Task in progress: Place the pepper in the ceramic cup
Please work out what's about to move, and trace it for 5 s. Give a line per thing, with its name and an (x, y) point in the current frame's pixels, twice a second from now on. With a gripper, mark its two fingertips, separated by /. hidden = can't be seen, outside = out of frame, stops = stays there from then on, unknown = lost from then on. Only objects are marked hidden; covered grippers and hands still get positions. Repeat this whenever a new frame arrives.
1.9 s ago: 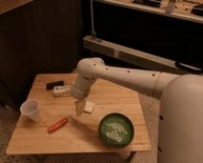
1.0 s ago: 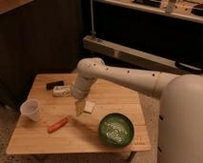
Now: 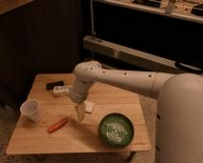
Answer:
robot's right gripper: (78, 119)/(62, 98) (78, 121)/(62, 100) (79, 123)/(61, 102) (79, 125)/(61, 104) (79, 126)/(61, 105) (79, 127)/(61, 106) (79, 128)/(60, 107) (78, 128)/(60, 108) (78, 129)/(60, 109) stops

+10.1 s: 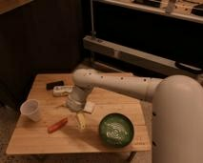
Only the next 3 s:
robot's right gripper: (77, 130)/(57, 111) (78, 130)/(56, 112) (78, 131)/(56, 112) (75, 127)/(55, 109) (74, 126)/(54, 108) (72, 127)/(52, 109) (70, 127)/(51, 109)

